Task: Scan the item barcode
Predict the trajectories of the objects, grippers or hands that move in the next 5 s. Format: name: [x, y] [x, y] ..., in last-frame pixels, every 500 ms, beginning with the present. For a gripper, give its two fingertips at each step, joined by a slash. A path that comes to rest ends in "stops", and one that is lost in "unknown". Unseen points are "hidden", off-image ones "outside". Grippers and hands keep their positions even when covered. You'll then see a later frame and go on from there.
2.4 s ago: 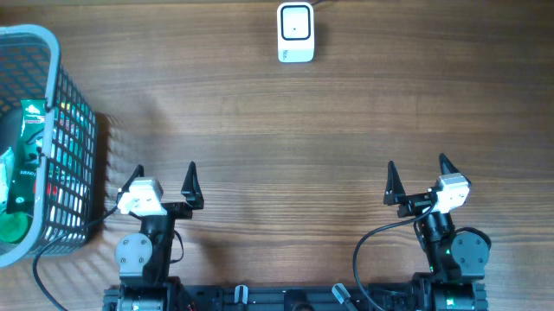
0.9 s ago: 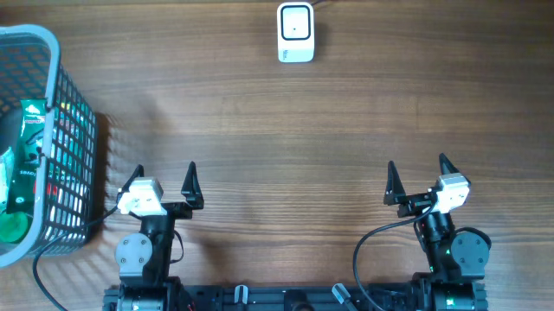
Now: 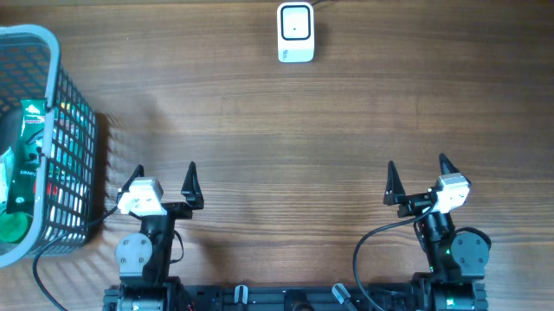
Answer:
robot's left gripper: [144, 164]/[190, 162] [144, 164]/[190, 162] [144, 164]/[190, 162] [144, 164]/[190, 162] [144, 163]/[190, 161] [150, 170]/[195, 168] [154, 172]/[195, 169] [138, 146]/[185, 138] [143, 134]/[191, 127] [96, 132]/[149, 111] [71, 135]/[128, 109]

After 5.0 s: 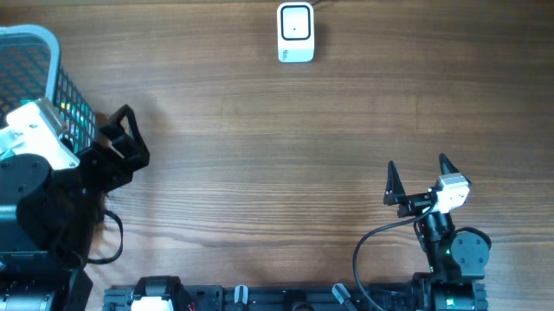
grey plastic basket: [38, 143] [38, 143] [38, 143] [38, 143] [38, 143] [38, 143] [38, 143] [41, 153] [43, 163] stops
green 3M gloves pack: [28, 157] [28, 157] [28, 157] [28, 157] [28, 157] [28, 157] [28, 157] [31, 164] [35, 172] stops
light teal packet: [3, 179] [3, 179] [3, 179] hidden hidden hidden [3, 179] [5, 184] [7, 189] stops
small red and white packet: hidden [45, 187] [45, 187] hidden hidden [45, 187] [45, 187] [49, 196] [52, 204] stops
robot's left gripper: [71, 135]/[128, 109] [60, 158]/[118, 130] [31, 199]/[84, 158] [6, 209]/[49, 152] [2, 207]/[30, 148] outside/[4, 133] [6, 225]/[10, 176] [18, 246]/[21, 199] [15, 264]/outside [20, 261]/outside [18, 258]/[7, 237]

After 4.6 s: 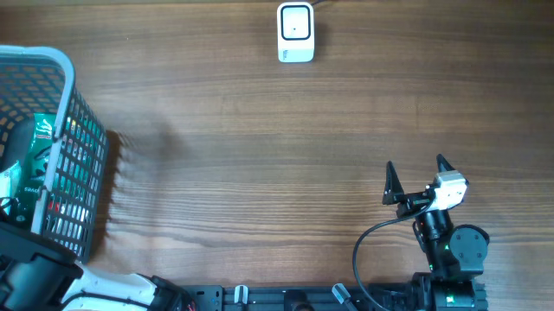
jar with green lid: hidden hidden hidden [2, 227] hidden hidden hidden hidden [304, 140] [307, 151] [310, 163]
robot's left gripper: [21, 262]/outside [14, 256]/[4, 233] outside outside [6, 248]/outside outside outside [161, 82]/[181, 61] [297, 140]/[324, 134] [302, 164]/[337, 171] [190, 75]/[248, 59]

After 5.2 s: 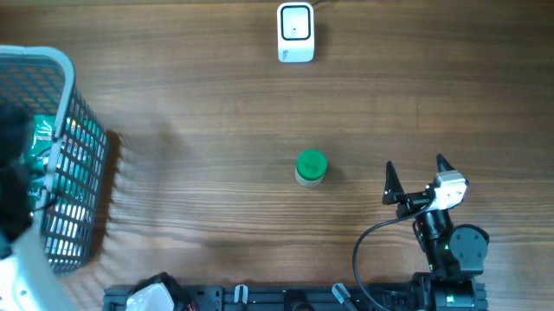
white pouch: hidden hidden hidden [22, 195] [130, 172] [239, 148] [263, 157] stops
green 3M gloves pack: [36, 177] [36, 177] [36, 177] [41, 180] [41, 180] [41, 180] [41, 180] [41, 180] [38, 170] [35, 158] [28, 125]
small red and white packet: [54, 206] [54, 206] [54, 206] [60, 209] [60, 209] [60, 209] [60, 209] [60, 209] [54, 201] [48, 192] [43, 183]
robot's left gripper: outside/[8, 97] [20, 216]/outside [72, 224]/[57, 206] [17, 179]/[17, 179] outside [261, 117]/[261, 117] [253, 149]/[295, 155] outside [58, 249]/[48, 207] [54, 233]/[54, 232] outside

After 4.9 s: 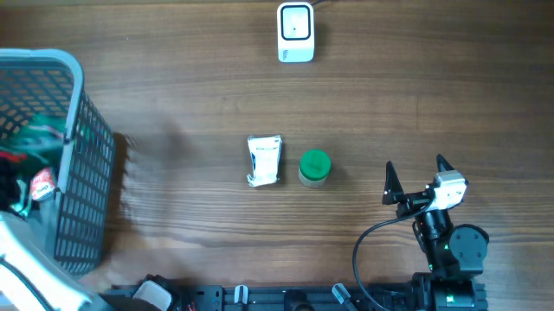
green 3M gloves pack: [33, 149] [7, 30] [178, 73] [274, 77] [317, 77] [355, 110] [360, 136] stops
robot's left gripper: outside outside [148, 49]/[148, 49] [286, 56]/[286, 56] [332, 39]/[333, 39] [328, 88]/[329, 88] [243, 87]/[280, 75] outside/[45, 58] [23, 214]/[3, 170] [17, 219]/[0, 198] [12, 198]/[12, 198]

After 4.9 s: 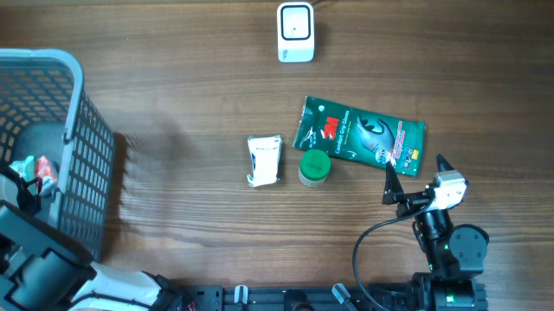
light teal packet: [20, 185] [22, 177] [23, 180] [141, 171] [248, 173] [244, 149] stops
small red and white packet: [45, 175] [48, 170] [48, 170] [51, 169] [55, 168] [55, 168] [55, 168] [55, 168] [55, 167] [41, 71] [246, 139]
robot's left gripper: [14, 205]/[14, 205] [13, 207]/outside [22, 181]/[21, 180] outside [236, 167]/[236, 167] [236, 144]/[240, 142] [70, 95]/[104, 50] [38, 194]/[25, 150] [51, 168]/[51, 168] [36, 77]/[36, 77] [239, 134]/[239, 134]

